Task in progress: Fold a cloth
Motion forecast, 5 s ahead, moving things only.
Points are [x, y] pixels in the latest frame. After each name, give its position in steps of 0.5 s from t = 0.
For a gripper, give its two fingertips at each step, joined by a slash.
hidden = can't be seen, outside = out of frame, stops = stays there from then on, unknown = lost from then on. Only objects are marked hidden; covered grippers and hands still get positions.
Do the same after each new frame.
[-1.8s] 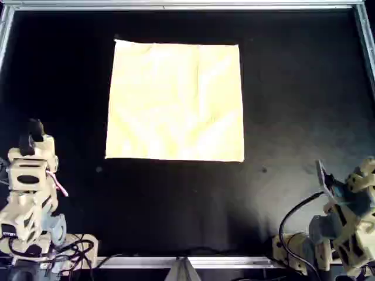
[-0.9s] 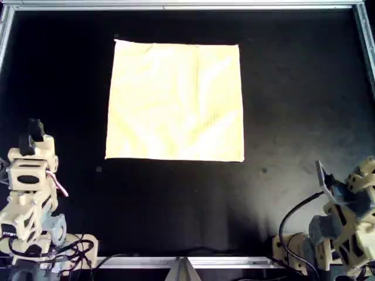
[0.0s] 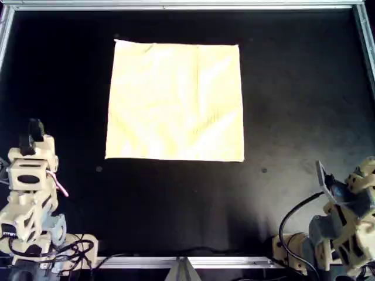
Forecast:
left gripper: [24, 136]/[34, 120] [55, 125]/[62, 119] [75, 143]/[78, 143] [94, 161]/[93, 166] [104, 165]/[101, 174] [109, 164]/[107, 174] [116, 151]/[113, 162] [120, 143]/[116, 156] [121, 141]/[118, 153] [122, 143]/[120, 148] [121, 145]/[119, 147]
right gripper: outside [350, 142]/[345, 135] [310, 152]/[309, 152] [270, 163]/[274, 170] [254, 167]/[259, 177] [242, 159]/[247, 170] [237, 148]/[242, 160] [237, 145]/[241, 157] [232, 146]/[237, 156] [229, 145]/[232, 151] [229, 146]/[232, 150]

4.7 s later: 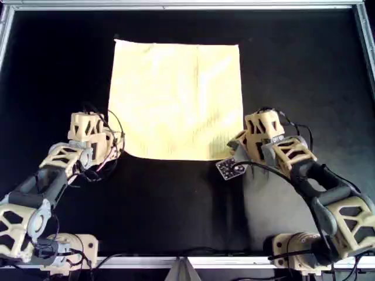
pale yellow cloth: [175, 101] [175, 104] [174, 106] [173, 109] [173, 99] [173, 90] [173, 86] [172, 82] stops
left gripper: [122, 143]/[121, 146] [120, 145]/[119, 148] [118, 148]/[117, 151] [116, 150]/[115, 153] [119, 129]/[118, 132] [124, 97]/[122, 100] [124, 82]/[122, 85] [124, 69]/[122, 72] [123, 66]/[121, 72] [122, 60]/[119, 72] [112, 52]/[109, 65]
right gripper: [228, 145]/[231, 149] [230, 147]/[232, 150] [231, 149]/[234, 152] [233, 150]/[236, 154] [230, 125]/[232, 128] [230, 92]/[231, 95] [224, 79]/[226, 83] [220, 68]/[222, 72] [221, 62]/[223, 68] [223, 56]/[226, 67] [236, 52]/[240, 63]

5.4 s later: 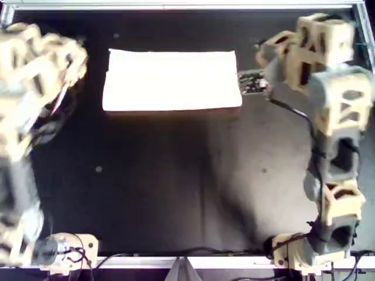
left gripper: [83, 40]/[82, 55] [8, 109]/[23, 124] [52, 110]/[62, 121] [63, 124]/[71, 135] [72, 136]/[78, 147] [83, 146]/[86, 157] [97, 135]/[97, 146] [107, 114]/[106, 125] [111, 102]/[109, 113] [112, 97]/[111, 105] [112, 98]/[111, 102]
right gripper: [256, 45]/[261, 57] [324, 97]/[319, 114] [294, 109]/[290, 121] [292, 126]/[288, 137] [291, 133]/[287, 143] [276, 140]/[275, 151] [255, 127]/[257, 138] [240, 103]/[243, 114] [236, 94]/[240, 106] [233, 91]/[237, 100] [234, 93]/[236, 98]

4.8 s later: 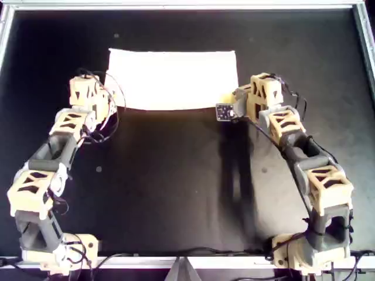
pale yellow cloth: [172, 80] [173, 80] [174, 83] [178, 100] [181, 115] [180, 125] [179, 128] [178, 130] stops
left gripper: [112, 100]/[111, 104] [112, 96]/[111, 99] [111, 95]/[110, 98] [114, 113]/[112, 116] [117, 133]/[116, 136] [118, 146]/[117, 150] [114, 151]/[113, 156] [111, 151]/[109, 157] [109, 149]/[107, 162] [101, 141]/[103, 153] [89, 133]/[96, 143]
right gripper: [233, 94]/[236, 99] [235, 92]/[237, 97] [238, 96]/[240, 99] [242, 115]/[244, 119] [246, 131]/[248, 135] [248, 136]/[250, 140] [253, 144]/[255, 153] [260, 151]/[260, 164] [261, 149]/[260, 163] [261, 151]/[260, 164] [261, 154]/[260, 166]

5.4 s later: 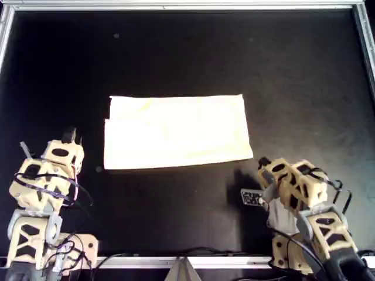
pale yellow cloth: [176, 132] [176, 132] [176, 132] [176, 132] [176, 132] [174, 131] [162, 129] [149, 129] [144, 133] stops
left gripper: [73, 128]/[80, 138] [73, 128]/[80, 138] [74, 129]/[81, 139] [77, 132]/[83, 142] [79, 134]/[84, 143] [78, 133]/[84, 143] [76, 131]/[82, 141] stops
right gripper: [261, 159]/[260, 170] [251, 151]/[254, 164] [245, 147]/[249, 158] [240, 150]/[244, 158] [243, 150]/[245, 155] [241, 141]/[243, 145] [207, 121]/[209, 125] [144, 118]/[145, 122] [118, 145]/[120, 149] [111, 149]/[118, 160] [120, 148]/[127, 159]

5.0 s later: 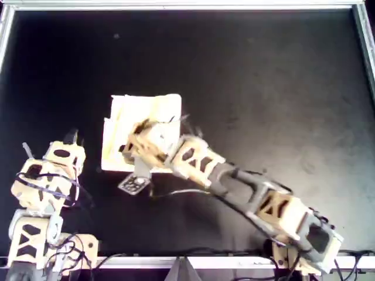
left gripper: [74, 129]/[81, 139] [74, 129]/[81, 139] [74, 129]/[81, 139] [75, 134]/[81, 143] [67, 139]/[72, 148] [68, 154]/[71, 164] [79, 177]/[78, 188] [81, 184]/[79, 194] stops
right gripper: [120, 148]/[127, 159] [214, 98]/[220, 111] [253, 137]/[257, 151] [280, 146]/[279, 158] [296, 135]/[293, 147] [296, 145]/[293, 157] [285, 169]/[283, 180] stops

